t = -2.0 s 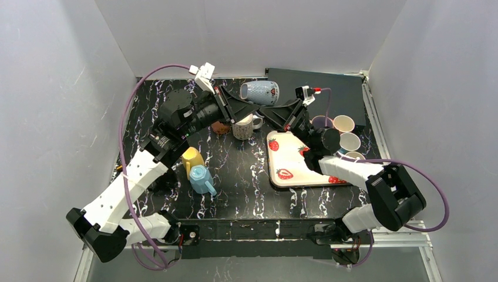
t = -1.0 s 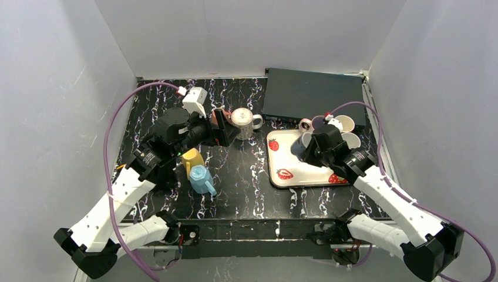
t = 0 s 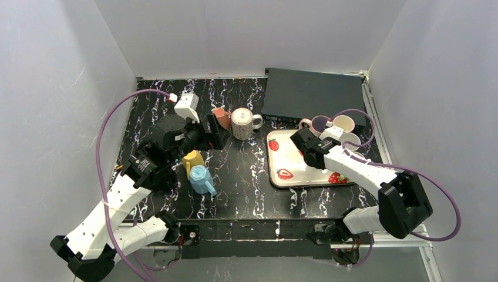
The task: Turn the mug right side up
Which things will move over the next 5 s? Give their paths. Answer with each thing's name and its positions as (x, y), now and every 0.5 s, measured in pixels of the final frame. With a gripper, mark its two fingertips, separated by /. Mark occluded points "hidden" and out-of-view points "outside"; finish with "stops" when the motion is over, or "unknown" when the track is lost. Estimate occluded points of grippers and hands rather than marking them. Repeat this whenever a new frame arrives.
yellow mug: (192, 160) (192, 160) (192, 160) (192, 160) (192, 160) (192, 160) (193, 161) (194, 162) (204, 156) (208, 150) (210, 144)
robot's left gripper: (209, 131)/(231, 131) (207, 132)/(229, 133) (206, 132)/(228, 132) (204, 135)/(226, 134) (185, 159)/(211, 152) (182, 172)/(204, 166) (183, 164)/(201, 158) (183, 167)/(203, 160) (196, 157)/(210, 152) (203, 148)/(214, 143) (204, 151)/(212, 148)
robot's right gripper: (317, 159)/(318, 160) (319, 159)/(320, 160) (320, 157)/(322, 158) (312, 150)/(324, 159) (311, 140)/(328, 152) (307, 134)/(324, 146) (306, 136)/(323, 147) (304, 138)/(321, 149) stops

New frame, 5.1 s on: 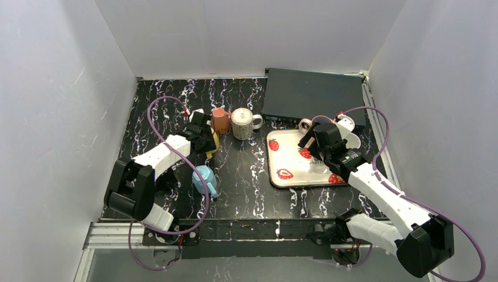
yellow mug: (211, 143) (211, 140) (218, 119) (237, 99) (244, 87) (243, 84) (241, 83) (249, 102) (258, 121) hidden hidden
robot's left gripper: (205, 149)/(211, 147) (206, 145)/(209, 145) (211, 126)/(215, 125) (233, 110)/(235, 109) (239, 99)/(241, 98) (238, 100)/(239, 99) (236, 99)/(237, 99) (216, 110)/(230, 109) (200, 118)/(218, 116) (200, 123)/(219, 120) (199, 127)/(217, 125)
robot's right gripper: (302, 140)/(319, 150) (302, 141)/(318, 151) (286, 136)/(301, 143) (264, 120)/(269, 121) (245, 116)/(246, 116) (246, 101)/(244, 103) (242, 102)/(242, 102) (248, 102)/(249, 102) (261, 129)/(262, 129) (288, 157)/(290, 157) (311, 172)/(312, 172)

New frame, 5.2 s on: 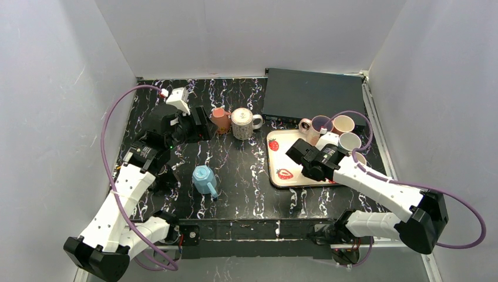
yellow mug: hidden hidden hidden hidden hidden hidden (360, 126) (360, 127) (360, 127) (356, 131) (345, 144)
robot's left gripper: (198, 128)/(217, 126) (197, 130)/(216, 128) (197, 130)/(216, 128) (198, 131)/(217, 129) (239, 143)/(256, 142) (292, 153)/(308, 149) (311, 157)/(319, 156) (310, 153)/(316, 153) (314, 153)/(315, 153) stops
robot's right gripper: (312, 172)/(314, 172) (317, 174)/(318, 174) (316, 170)/(317, 170) (318, 165)/(319, 166) (328, 156)/(329, 157) (346, 142)/(347, 142) (350, 142)/(352, 143) (351, 144)/(352, 145) (351, 144)/(352, 145) (350, 144)/(351, 145) (346, 150)/(348, 150)

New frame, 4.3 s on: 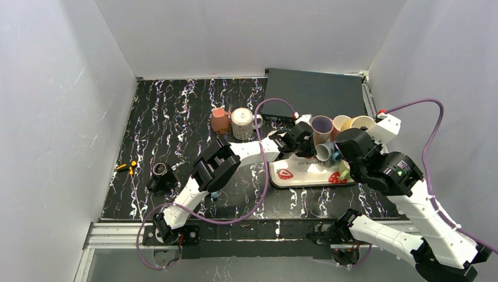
yellow mug: (360, 127) (348, 139) (339, 150) hidden hidden hidden hidden hidden hidden hidden hidden
robot's right gripper: (350, 144)/(352, 145) (349, 145)/(351, 146) (334, 173)/(336, 173) (323, 193)/(324, 193) (319, 203)/(321, 203) (327, 180)/(329, 180) (337, 164)/(338, 165) stops

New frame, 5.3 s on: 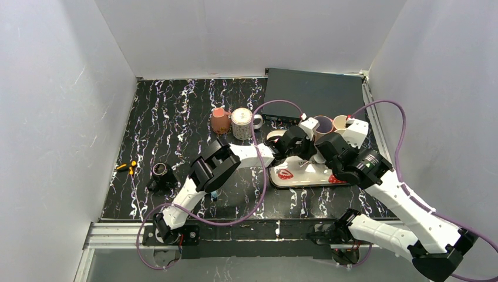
blue-gray patterned mug: (321, 155) (323, 154) (325, 153) (327, 152) (329, 151) (330, 150) (332, 149) (334, 148) (336, 147) (338, 146) (339, 145)
robot's left gripper: (315, 151)/(316, 152) (314, 148)/(315, 149) (314, 148)/(315, 149) (312, 149)/(313, 149) (305, 148)/(306, 149) (294, 149)/(295, 150) (276, 143)/(277, 144) (264, 132)/(266, 133) (264, 129)/(270, 133) (265, 120)/(276, 126) (287, 116)/(301, 120)
robot's right gripper: (335, 157)/(337, 157) (346, 151)/(347, 152) (352, 148)/(354, 149) (355, 145)/(356, 146) stops

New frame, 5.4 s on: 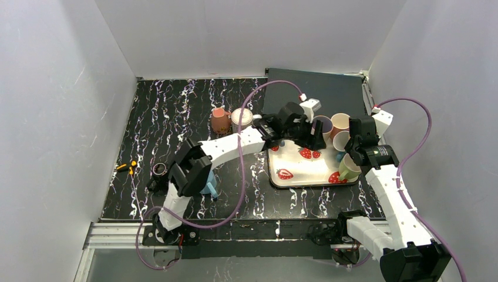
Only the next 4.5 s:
blue-gray patterned mug: (341, 144) (340, 145) (338, 146) (337, 147) (336, 148) (335, 150) (325, 153) (309, 158) (296, 160) (294, 162)
yellow mug: hidden hidden hidden hidden hidden (357, 130) (355, 133) hidden hidden (352, 146)
robot's left gripper: (313, 141)/(325, 146) (322, 144)/(333, 145) (324, 144)/(336, 144) (330, 145)/(335, 146) (332, 145)/(333, 145) (327, 147)/(328, 147) (314, 149)/(315, 149) (300, 151)/(301, 151) (288, 150)/(289, 150) (287, 152)/(288, 153)
robot's right gripper: (356, 146)/(358, 147) (356, 146)/(358, 147) (356, 147)/(358, 147) (356, 148)/(358, 148) (355, 148)/(357, 149) (358, 141)/(359, 141) (354, 144)/(355, 145) (350, 147)/(352, 148) (346, 148)/(347, 149) (344, 149)/(345, 150)

